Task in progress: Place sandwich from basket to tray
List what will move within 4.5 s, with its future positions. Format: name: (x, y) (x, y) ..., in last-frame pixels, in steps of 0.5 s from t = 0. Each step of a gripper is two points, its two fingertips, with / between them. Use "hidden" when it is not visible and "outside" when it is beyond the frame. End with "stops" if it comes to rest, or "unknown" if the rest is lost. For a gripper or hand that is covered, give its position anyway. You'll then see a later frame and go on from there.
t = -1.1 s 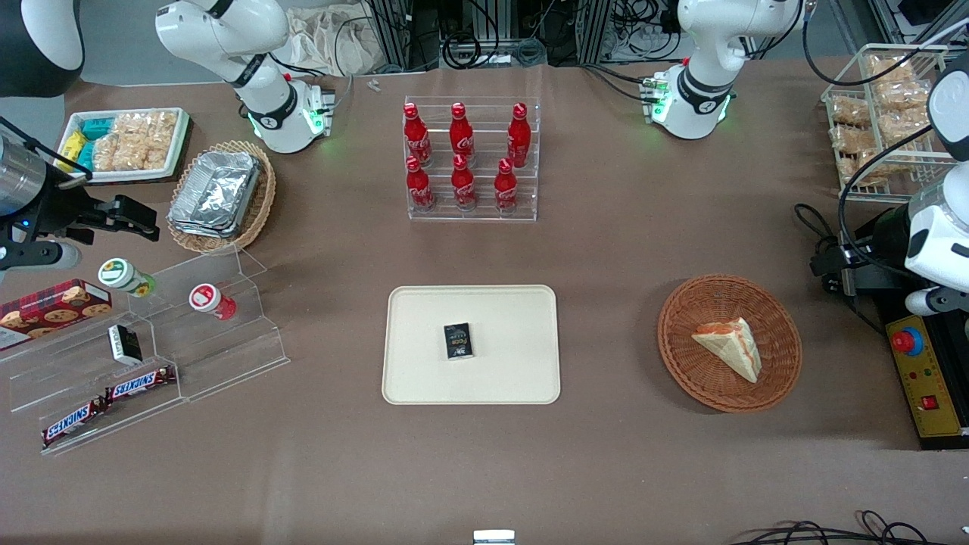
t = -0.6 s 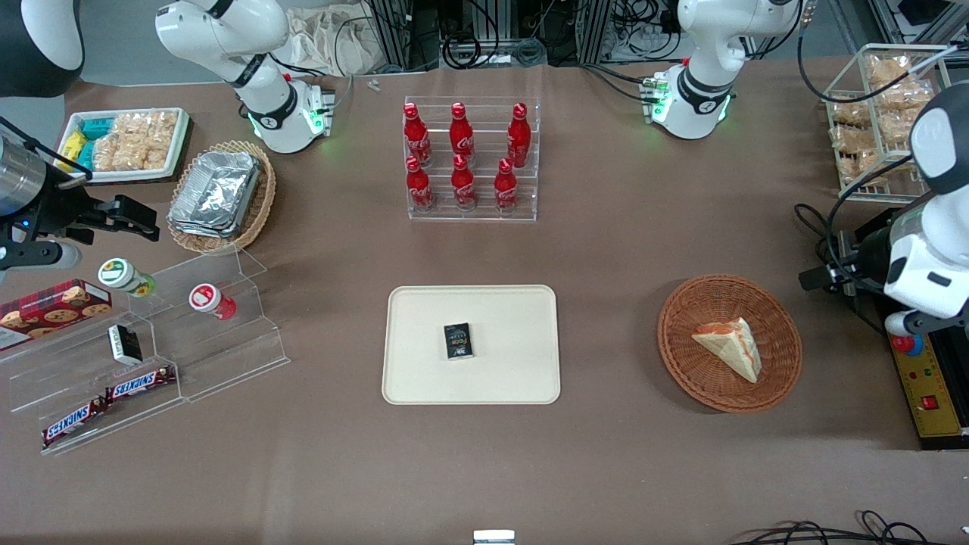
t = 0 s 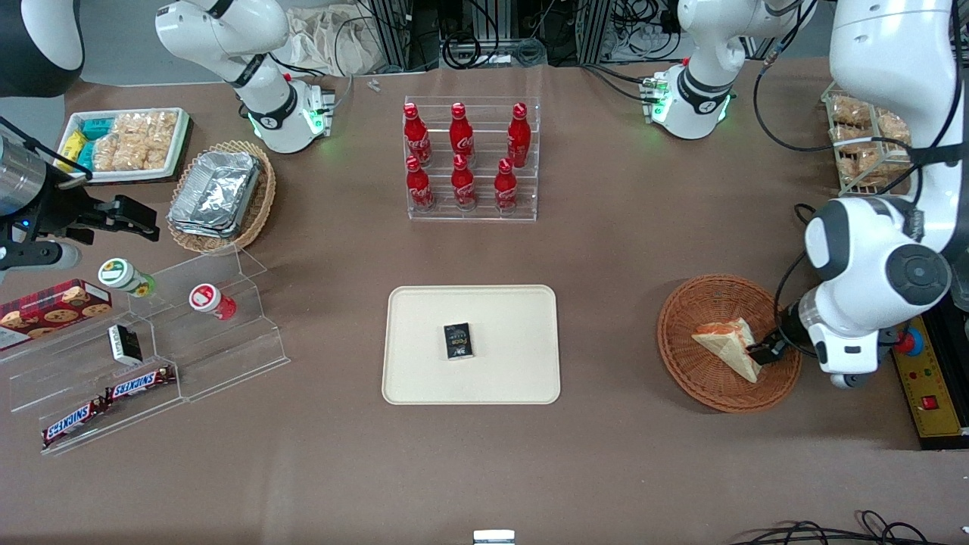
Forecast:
triangular sandwich: (731, 347) (731, 347) (731, 347) (741, 340) (731, 328) (683, 322) hidden hidden (528, 357) (528, 357)
gripper: (760, 358)/(788, 326) (744, 357)/(767, 323) (729, 356)/(750, 323) (732, 353)/(743, 338) (754, 330)/(762, 323) (626, 337)/(636, 335) (539, 356)/(548, 356) (519, 357)/(540, 358) (578, 346)/(628, 337) (744, 301)/(798, 286)

